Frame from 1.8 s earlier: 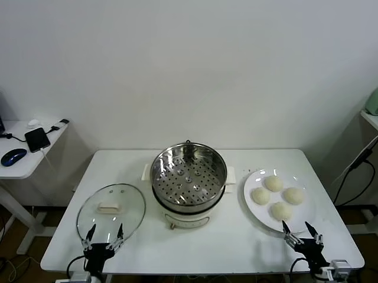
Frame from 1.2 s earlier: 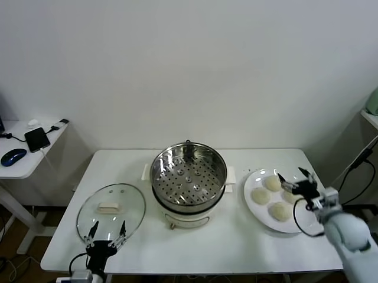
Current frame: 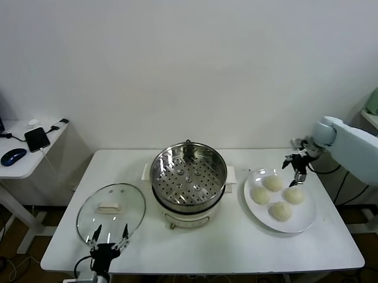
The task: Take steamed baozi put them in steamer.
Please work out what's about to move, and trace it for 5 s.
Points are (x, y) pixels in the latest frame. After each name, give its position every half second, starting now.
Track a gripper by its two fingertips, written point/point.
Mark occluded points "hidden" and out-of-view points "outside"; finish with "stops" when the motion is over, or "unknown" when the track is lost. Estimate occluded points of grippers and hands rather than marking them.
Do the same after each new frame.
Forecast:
white baozi: (273, 183) (273, 183) (271, 183) (253, 143) (200, 147) (196, 152) (192, 157) (188, 162) stops
robot's right gripper: (282, 171)/(288, 189) (273, 175)/(277, 192) (273, 174)/(275, 187) (232, 130)/(240, 143) (190, 151)/(206, 157) (182, 161)/(198, 164) (180, 159)/(200, 163) (221, 141)/(242, 153) (272, 168)/(282, 189) (267, 181)/(271, 200) (261, 186)/(263, 204)

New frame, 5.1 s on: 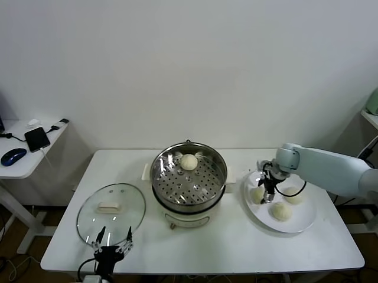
white baozi: (259, 195) (230, 181) (201, 167) (175, 167) (168, 177) stops
robot's left gripper: (105, 227)/(130, 226) (106, 226)/(131, 226) (109, 222)/(134, 222) (109, 222)/(134, 222) (109, 222)/(135, 222) (111, 220)/(136, 221) (111, 220)/(136, 221) (111, 222)/(136, 223) (110, 223)/(136, 224) (110, 223)/(136, 224) (112, 221)/(138, 221)
robot's right gripper: (260, 187)/(262, 203) (259, 167)/(262, 183) (203, 140)/(206, 158) (172, 163)/(175, 180) (167, 168)/(170, 187) (197, 147)/(202, 166) (274, 169)/(283, 190) (286, 193)/(293, 214) (283, 201)/(289, 221) (281, 201)/(285, 220) (280, 195)/(285, 211)

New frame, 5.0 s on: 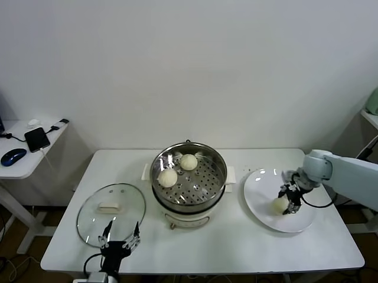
white baozi: (282, 206) (249, 150) (200, 174) (192, 184) (185, 193) stops
white baozi: hidden (294, 195) (294, 195) (294, 195) (294, 195) (294, 195) (294, 195) (293, 195) (292, 194) (282, 180) (240, 152)
robot's right gripper: (280, 195)/(285, 211) (236, 142)/(247, 157) (189, 176)/(208, 181) (176, 192)/(197, 194) (182, 175)/(205, 179) (258, 148)/(275, 165) (294, 172)/(304, 192) (296, 184)/(303, 203) (293, 187)/(298, 203) (285, 171)/(289, 185) (234, 142)/(236, 158)

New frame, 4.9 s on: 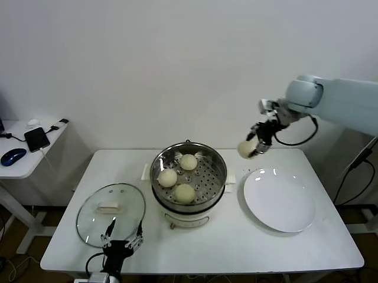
white baozi: (247, 149) (212, 164) (208, 173) (206, 176) stops
robot's left gripper: (115, 220)/(141, 221) (115, 219)/(141, 220) (115, 219)/(140, 220) (113, 219)/(139, 219) (110, 211)/(137, 211) (104, 199)/(131, 200) (99, 198)/(126, 200) (92, 200)/(113, 209) (98, 204)/(109, 215) (101, 198)/(107, 209) (104, 195)/(108, 204)
robot's right gripper: (244, 142)/(247, 158) (214, 158)/(216, 174) (209, 168)/(211, 182) (206, 164)/(208, 183) (206, 117)/(200, 136) (241, 116)/(225, 129) (281, 167)/(261, 171) (293, 207)/(272, 207) (297, 215)/(275, 214) (298, 219)/(276, 217) (297, 219)/(275, 218)

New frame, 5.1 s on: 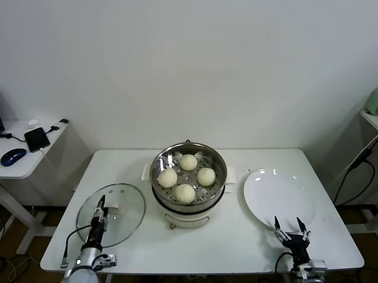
glass lid with white handle: (111, 215) (110, 215) (100, 201) (116, 179) (149, 173) (185, 172) (190, 173) stops
robot's left gripper: (104, 195)/(108, 204) (106, 200)/(106, 202) (95, 188)/(96, 189) (100, 159)/(101, 161) (148, 150)/(149, 151) (183, 150)/(183, 152) (185, 153)/(185, 155) (183, 154)/(183, 156) (184, 153)/(185, 162) (159, 143)/(175, 159) (109, 169)/(134, 176)
robot's right gripper: (296, 220)/(274, 218) (295, 219)/(272, 217) (295, 215)/(273, 214) (293, 211)/(271, 211) (295, 212)/(272, 212) (297, 214)/(274, 214) (298, 213)/(275, 213) (296, 212)/(273, 212) (292, 212)/(269, 212) (291, 211)/(268, 211) (290, 206)/(266, 205)

